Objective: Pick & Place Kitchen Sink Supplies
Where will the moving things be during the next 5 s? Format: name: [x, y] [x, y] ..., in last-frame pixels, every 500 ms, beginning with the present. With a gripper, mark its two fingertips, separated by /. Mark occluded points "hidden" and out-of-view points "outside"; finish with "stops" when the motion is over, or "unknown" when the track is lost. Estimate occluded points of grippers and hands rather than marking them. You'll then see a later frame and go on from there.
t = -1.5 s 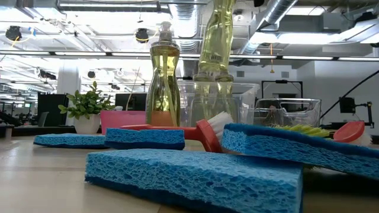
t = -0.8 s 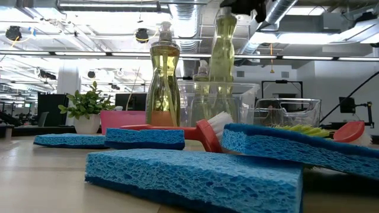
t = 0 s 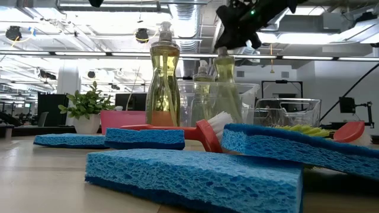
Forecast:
yellow dish soap bottle: [226, 92] [228, 94] [230, 97] [230, 98] [229, 98] [235, 98] stops
left gripper: outside outside outside outside outside outside outside [152, 0]/[152, 9] [155, 7]/[154, 16] [159, 17]/[156, 27] [164, 27]/[158, 39]
right gripper: [214, 48]/[225, 50] [215, 54]/[228, 55] [216, 59]/[231, 60] [217, 59]/[231, 61] [218, 51]/[228, 55] [231, 20]/[241, 27] outside outside outside outside outside

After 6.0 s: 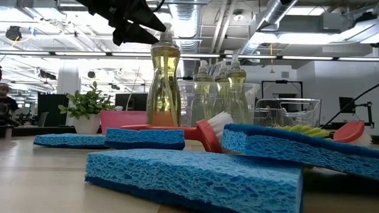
yellow dish soap bottle: [165, 85] [165, 85] [166, 84] [169, 84] [170, 82] [169, 77] [167, 45] [174, 27] [173, 26] [181, 47] [185, 64]
left gripper: [166, 30]/[159, 41] [171, 25]/[165, 38] [179, 28]/[170, 38] [186, 34]/[175, 40] [192, 35]/[180, 39] [187, 20]/[182, 27] outside outside outside [174, 8]/[168, 14] [183, 19]/[177, 25]

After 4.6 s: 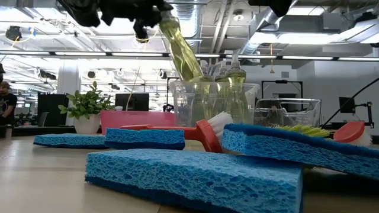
yellow dish soap bottle: [183, 52] [186, 67] [188, 77] [191, 85] [196, 96] [199, 97] stops
left gripper: [174, 8]/[168, 14] [185, 21]/[179, 28] [192, 29]/[186, 37] [194, 30]/[189, 37] [195, 31]/[192, 38] [198, 19]/[196, 28] [186, 4]/[187, 8] outside outside outside outside
right gripper: [249, 0]/[248, 4] [249, 0]/[248, 4] [248, 0]/[247, 5] [248, 0]/[246, 7] [248, 0]/[246, 7] [248, 0]/[246, 5] outside [204, 0]/[192, 17] [211, 0]/[201, 21] [287, 85]/[304, 75] [319, 127]/[342, 132]

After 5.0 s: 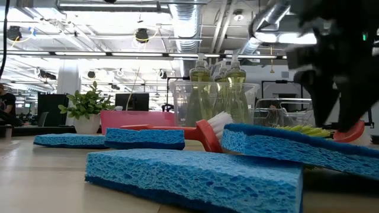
red dish brush with white bristles: [336, 135] [340, 137] [344, 138] [340, 137] [309, 124] [266, 92] [252, 56] [239, 19] hidden hidden hidden
right gripper: [319, 127]/[342, 132] [338, 141]/[355, 146] [339, 143]/[353, 146] [335, 141]/[345, 142] [303, 126]/[309, 130] [256, 94]/[259, 100] [238, 58]/[241, 59] [220, 21]/[223, 18] outside outside outside

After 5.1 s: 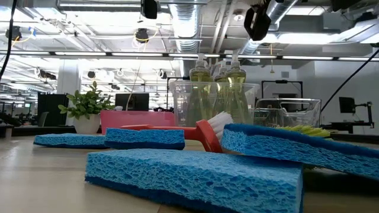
red dish brush with white bristles: hidden hidden hidden [335, 135] hidden hidden hidden [362, 141] [332, 82] [317, 35] [299, 26]
right gripper: outside outside outside [228, 0]/[217, 17] outside outside outside outside [282, 39]/[278, 56] [263, 11]/[257, 24] [241, 2]/[237, 12]

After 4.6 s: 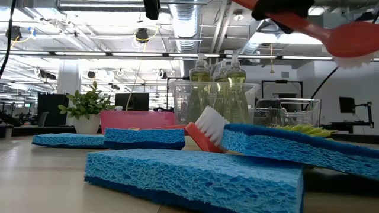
red dish brush with white bristles: [317, 31] [296, 25] [262, 18] [252, 26] [236, 42] [219, 59] [163, 55] [134, 63] [138, 91] [136, 100] [130, 102]
left gripper: outside outside outside outside outside [191, 21]/[185, 26] [146, 21]/[140, 24] [128, 34]/[122, 34] [138, 62]/[133, 62] [143, 70]/[138, 70] [145, 68]/[140, 70]
right gripper: [258, 5]/[253, 17] [238, 2]/[235, 11] [209, 1]/[218, 0] [203, 9]/[207, 2] [211, 21]/[215, 24] [219, 34]/[225, 49] [218, 29]/[226, 42] [213, 34]/[223, 46] [213, 43]/[226, 53] [215, 49]/[229, 57] [216, 50]/[229, 57]

